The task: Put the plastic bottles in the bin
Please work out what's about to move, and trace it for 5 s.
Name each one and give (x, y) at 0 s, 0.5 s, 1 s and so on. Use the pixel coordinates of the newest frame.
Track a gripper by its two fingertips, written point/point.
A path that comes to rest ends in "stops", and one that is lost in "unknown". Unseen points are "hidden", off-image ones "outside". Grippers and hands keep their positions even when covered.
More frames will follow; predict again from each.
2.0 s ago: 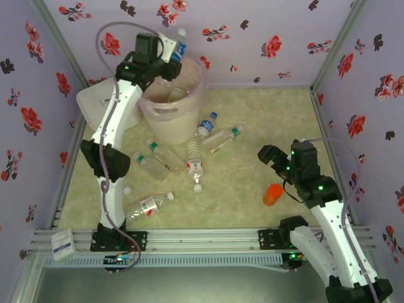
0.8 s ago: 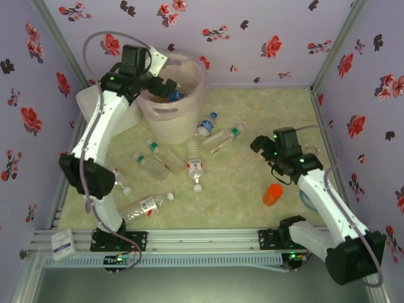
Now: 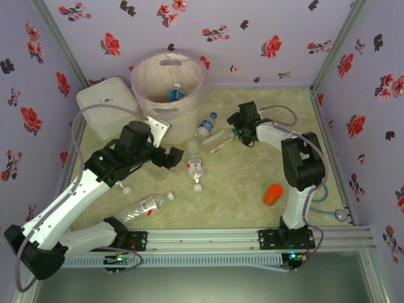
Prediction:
square bottle with green neck: (222, 139) (222, 139) (242, 134) (240, 148) (235, 153) (219, 124) (204, 95) (190, 80) (178, 88) (169, 93) (162, 96)
robot's left gripper: (158, 137)/(180, 149) (158, 140)/(180, 149) (166, 138)/(188, 148) (203, 141)/(220, 153) (214, 143)/(230, 154) (223, 150)/(234, 157) (217, 140)/(225, 146) (164, 54)/(177, 60) (163, 86)/(173, 92) (164, 89)/(181, 101) (134, 66)/(157, 79)
robot's right gripper: (232, 122)/(243, 136) (231, 124)/(237, 133) (250, 120)/(253, 125) (252, 128)/(256, 132) (236, 134)/(240, 137) (232, 126)/(234, 129) (234, 126)/(246, 135) (245, 138)/(261, 147) (250, 148)/(267, 155) (249, 152)/(266, 159) (245, 147)/(263, 156)

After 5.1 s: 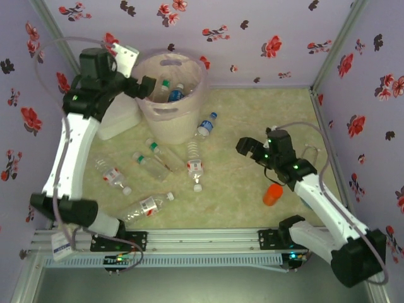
blue-label bottle with blue cap: (205, 127) (205, 127) (205, 123) (208, 121) (232, 123) (229, 136) (225, 147) (220, 146) (194, 90) (171, 73) (169, 81)
robot's left gripper: (126, 66)/(152, 78) (143, 135)/(162, 136) (159, 143)/(175, 144) (158, 141)/(174, 142) (168, 140)/(184, 141) (198, 132)/(214, 133) (216, 136)/(230, 137) (219, 135)/(229, 135) (191, 79)/(203, 81) (156, 47)/(170, 48) (165, 77)/(177, 79)
robot's right gripper: (240, 144)/(258, 154) (208, 135)/(224, 142) (204, 118)/(215, 128) (207, 118)/(213, 125) (231, 122)/(236, 127) (232, 138)/(237, 139) (224, 149)/(228, 149) (220, 148)/(225, 147) (227, 145)/(243, 143) (236, 150)/(254, 151) (236, 150)/(255, 152)

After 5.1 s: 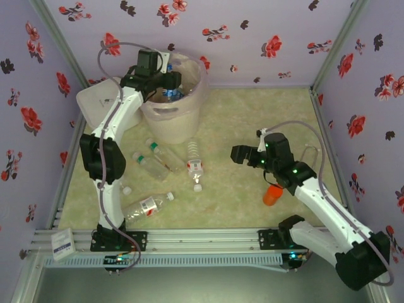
clear red-label bottle: (194, 165) (194, 165) (195, 164) (208, 160) (213, 157) (207, 156) (202, 155) (181, 108) (161, 69) (162, 67) (168, 73)
robot's left gripper: (166, 77)/(178, 79) (158, 82)/(179, 84) (128, 102)/(153, 103) (140, 136)/(160, 133) (180, 136)/(196, 135) (197, 142)/(210, 142) (196, 140)/(205, 140) (178, 95)/(187, 98) (144, 45)/(156, 47) (163, 66)/(172, 69) (172, 74)/(183, 77)
robot's right gripper: (234, 150)/(254, 153) (206, 172)/(225, 171) (189, 172)/(204, 170) (198, 170)/(208, 169) (212, 171)/(219, 168) (205, 168)/(210, 164) (199, 168)/(207, 163) (203, 171)/(217, 160) (209, 171)/(225, 161) (218, 172)/(236, 162) (220, 171)/(239, 163)

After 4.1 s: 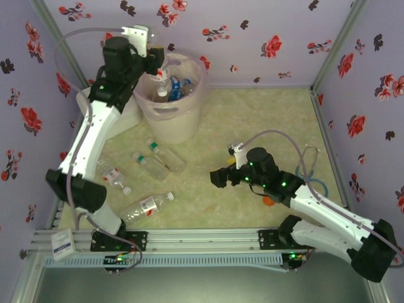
clear red-label bottle: (158, 62) (163, 69) (169, 75) (174, 81) stops
square bottle with green neck: (166, 157) (166, 157) (166, 157) (166, 157) (166, 157) (166, 157) (168, 156) (172, 156) (178, 156) (186, 157) (179, 136)
robot's left gripper: (148, 46)/(159, 48) (167, 71)/(175, 74) (172, 76)/(186, 79) (168, 79)/(187, 84) (141, 63)/(166, 70) (126, 135)/(150, 132) (131, 157)/(151, 149) (132, 155)/(151, 147) (140, 146)/(156, 136) (168, 142)/(178, 135) (169, 140)/(175, 135)
robot's right gripper: (211, 172)/(228, 162) (218, 172)/(236, 163) (221, 171)/(240, 162) (226, 168)/(246, 161) (224, 171)/(244, 163) (192, 170)/(207, 156) (173, 175)/(188, 160) (174, 173)/(184, 163) (193, 174)/(202, 166) (196, 176)/(205, 167) (191, 177)/(200, 167)

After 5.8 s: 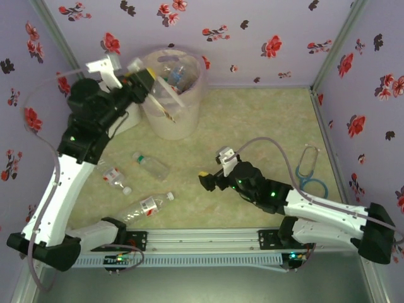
blue-label bottle with blue cap: (176, 78) (176, 78) (177, 78) (182, 78) stops
clear red-label bottle: (172, 83) (175, 82) (176, 81) (179, 81) stops
square bottle with green neck: (160, 92) (154, 79) (152, 73) (158, 79) (162, 84) stops
clear red-label bottle: (111, 175) (111, 175) (111, 175) (111, 175) (111, 175) (111, 175) (111, 175) (111, 175) (106, 168) (105, 117) (129, 77)
robot's left gripper: (144, 71)/(151, 69) (138, 39)/(147, 38) (149, 59)/(157, 60) (155, 74)/(170, 75) (152, 64)/(174, 66) (135, 80)/(159, 83) (104, 151)/(128, 141) (99, 186)/(115, 168) (104, 182)/(113, 170) (86, 126)/(95, 116) (139, 65)/(151, 63)
robot's right gripper: (202, 171)/(221, 157) (223, 171)/(245, 161) (229, 175)/(252, 165) (226, 178)/(248, 168) (220, 178)/(241, 168) (213, 175)/(233, 163) (208, 176)/(227, 162) (215, 175)/(234, 163) (216, 174)/(235, 163) (216, 174)/(235, 162) (217, 170)/(238, 160)

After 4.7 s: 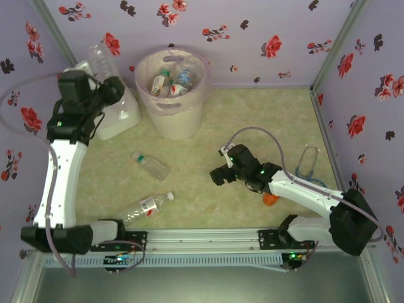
clear red-label bottle: (109, 80) (143, 76) (164, 74) (165, 77) stops
small clear bottle with green neck: (152, 166) (152, 166) (152, 166) (152, 166) (152, 166) (152, 166) (152, 166) (152, 166) (152, 166) (152, 165) (146, 153)
robot's left gripper: (105, 88)/(117, 82) (153, 65)/(165, 65) (151, 75)/(172, 75) (156, 72)/(170, 73) (159, 76)/(172, 77) (153, 67)/(177, 70) (106, 96)/(133, 94) (125, 158)/(140, 145) (138, 164)/(147, 150) (140, 162)/(145, 152) (135, 150)/(139, 144)
robot's right gripper: (215, 172)/(234, 161) (221, 169)/(241, 160) (224, 171)/(245, 162) (225, 172)/(246, 164) (224, 173)/(245, 165) (222, 174)/(243, 165) (214, 170)/(234, 161) (213, 168)/(233, 159) (214, 171)/(235, 162) stops

